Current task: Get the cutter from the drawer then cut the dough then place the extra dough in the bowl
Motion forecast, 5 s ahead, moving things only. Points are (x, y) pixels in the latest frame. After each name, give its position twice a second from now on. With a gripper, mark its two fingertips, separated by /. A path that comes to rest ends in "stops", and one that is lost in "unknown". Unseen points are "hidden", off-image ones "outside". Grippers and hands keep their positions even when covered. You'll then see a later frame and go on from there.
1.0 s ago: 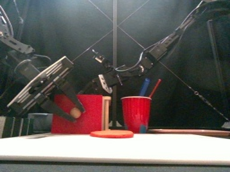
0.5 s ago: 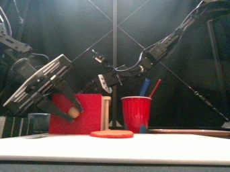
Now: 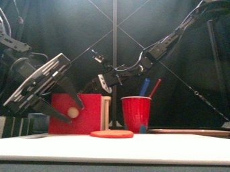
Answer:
round metal dough cutter: hidden hidden hidden hidden hidden hidden hidden hidden hidden (85, 72) (123, 65)
robot's left gripper: (63, 117)/(80, 98) (51, 104)/(70, 84) (52, 65)/(57, 42) (59, 65)/(60, 49) (60, 66)/(60, 53) (61, 54)/(59, 44) (60, 46)/(56, 36) (57, 53)/(52, 43) (54, 59)/(50, 49) (53, 61)/(50, 51) (56, 61)/(55, 51)
robot's right gripper: (76, 97)/(76, 97) (76, 97)/(76, 97) (75, 96)/(75, 96) (72, 87)/(72, 87) (83, 62)/(83, 62) (83, 64)/(88, 72) (81, 83)/(86, 88) (81, 97)/(86, 101) (78, 98)/(81, 100) (85, 57)/(87, 61) (123, 46)/(122, 51)

